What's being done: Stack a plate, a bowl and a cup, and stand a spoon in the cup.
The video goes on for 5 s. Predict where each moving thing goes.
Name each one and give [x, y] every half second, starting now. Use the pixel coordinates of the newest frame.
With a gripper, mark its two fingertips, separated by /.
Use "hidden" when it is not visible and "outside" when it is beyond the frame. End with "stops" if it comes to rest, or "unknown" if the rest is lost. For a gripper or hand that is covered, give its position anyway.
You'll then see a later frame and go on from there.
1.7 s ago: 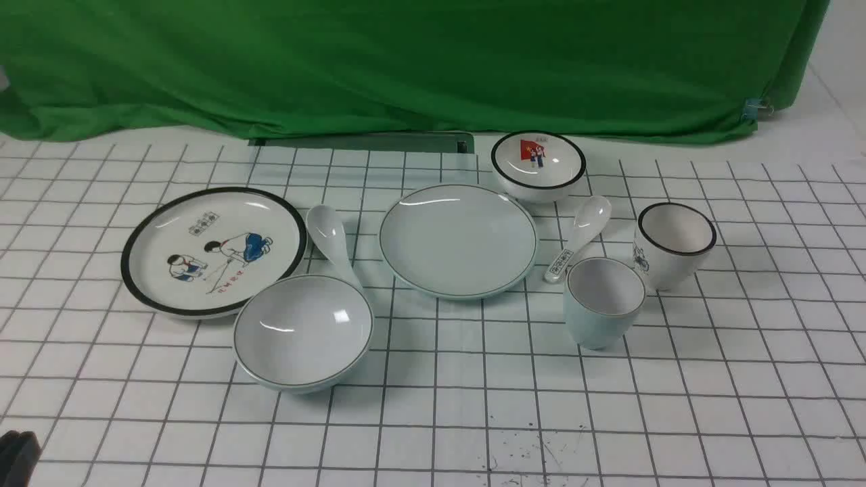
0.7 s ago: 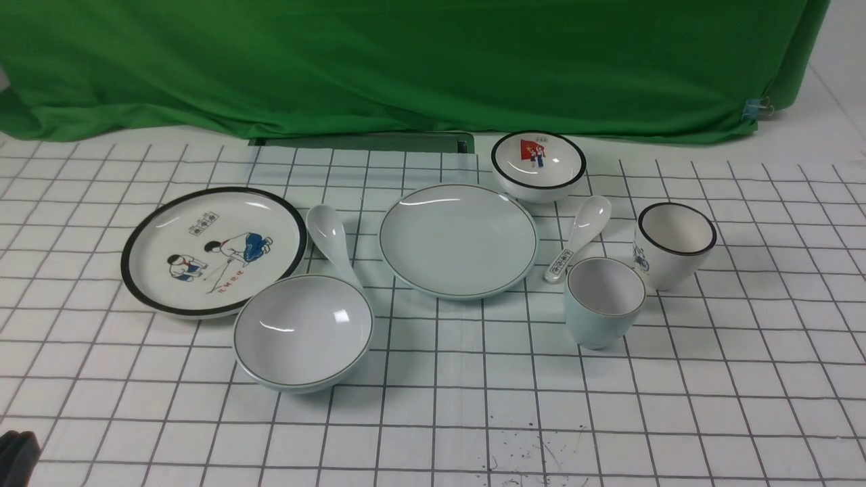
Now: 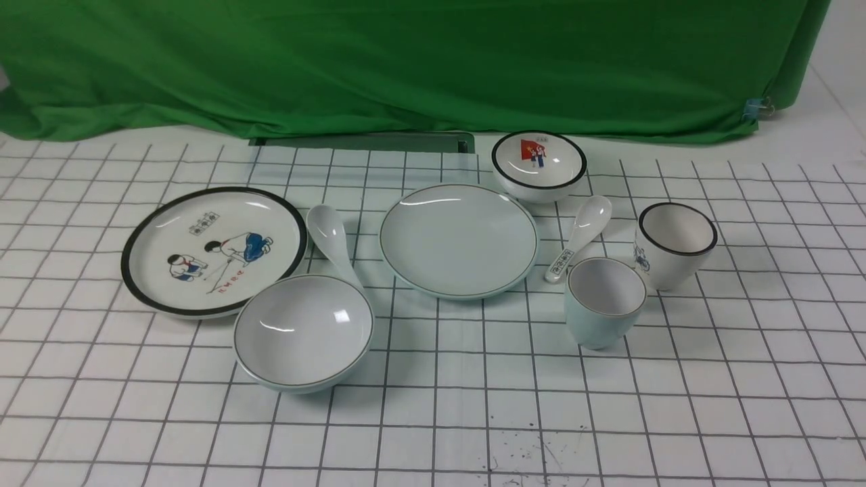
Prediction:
pale blue bowl: [303, 333] [303, 333] [303, 333] [303, 333] [355, 275] [420, 239] [451, 226] stops
pale blue cup: [604, 303] [604, 303] [604, 303] [604, 303] [604, 303] [604, 303] [604, 303] [604, 298] [531, 185] [479, 194] [461, 214]
robot's left gripper: outside outside [136, 281]/[139, 281] [228, 306]/[281, 317] [289, 288]/[293, 288] [410, 200]/[412, 201] [398, 209]/[422, 216] [350, 95]/[407, 110] [304, 194]/[353, 207] [305, 246]/[353, 252] [293, 271]/[339, 270]
robot's right gripper: outside outside outside [703, 448]/[705, 446] [672, 457]/[674, 453] [668, 458]/[674, 449] [658, 318]/[697, 304] [611, 296]/[633, 288] [560, 153]/[568, 149] [493, 192]/[500, 189] [470, 201]/[488, 195]

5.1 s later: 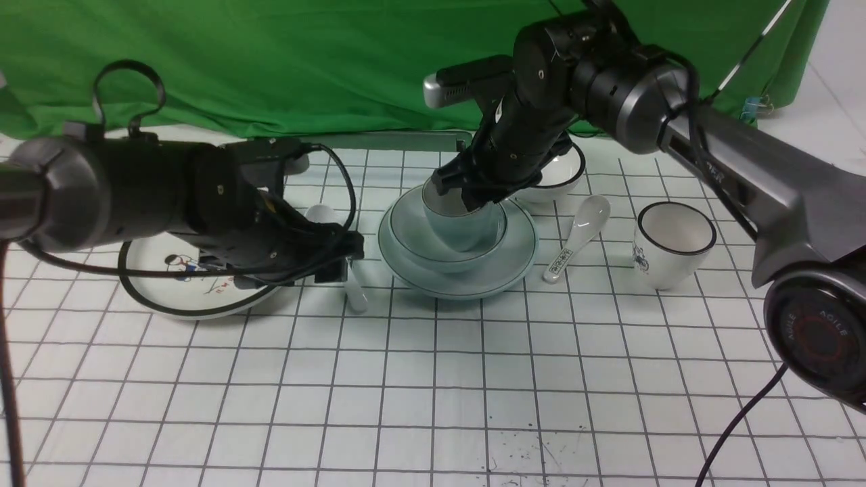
plain white ceramic spoon: [336, 253] [336, 253] [321, 230] [342, 271] [386, 354] [395, 371] [395, 371] [399, 361] [399, 354] [401, 352] [418, 351]
robot's left gripper: [297, 275]/[342, 273] [317, 272]/[358, 275] [322, 269]/[331, 270] [343, 334]/[352, 339] [368, 373]/[381, 390] [395, 385]/[410, 394] [338, 398]/[338, 398] [367, 450]/[367, 450] [326, 313]/[326, 313] [362, 317]/[394, 318] [352, 326]/[410, 325]
robot's right gripper: [466, 201]/[491, 192] [464, 79]/[500, 63] [512, 2]/outside outside [626, 78]/[670, 52] [707, 252]/[750, 223] [679, 227]/[723, 201] [695, 210]/[700, 206] [691, 202]/[693, 201] [689, 202]/[693, 199] [684, 196]/[689, 193]

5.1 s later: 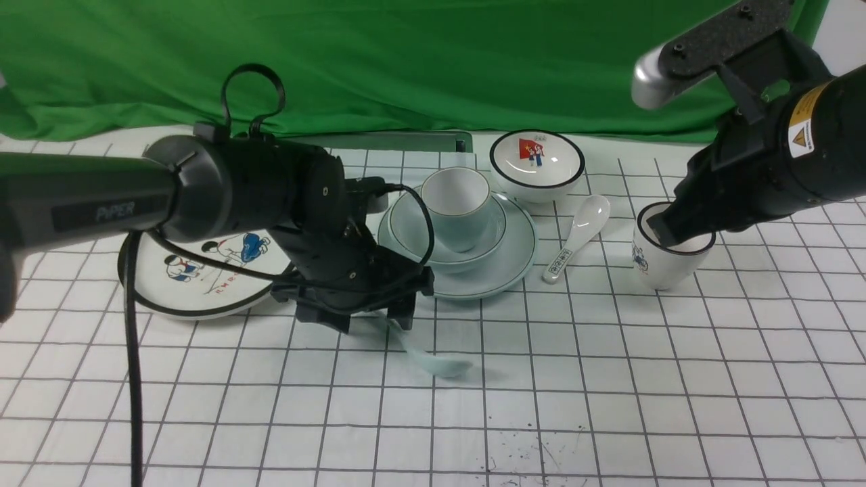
plain white ceramic spoon: [422, 350] [397, 354] [372, 357] [409, 270] [445, 183] [468, 146] [469, 168] stops
robot's left gripper: [353, 324]/[407, 323] [364, 332]/[387, 334] [367, 335]/[387, 338] [404, 161]/[416, 165] [452, 75]/[464, 78] [478, 123]/[488, 126] [455, 109]/[493, 125] outside [119, 109]/[119, 109] [151, 307]/[151, 307] [58, 402]/[59, 402]
robot's right gripper: [684, 196]/[689, 193] [683, 195]/[689, 192] [683, 195]/[689, 191] [696, 194]/[702, 191] [690, 185]/[697, 180] [688, 185]/[697, 179] [783, 192]/[793, 185] outside [793, 425]/[794, 424] outside outside

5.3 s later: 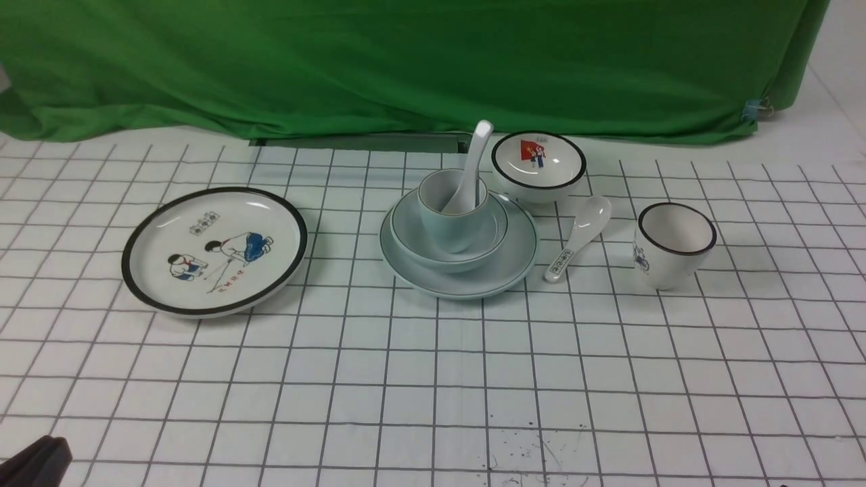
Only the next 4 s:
robot's right gripper: outside outside [803, 486]/[826, 472] outside outside outside outside stops

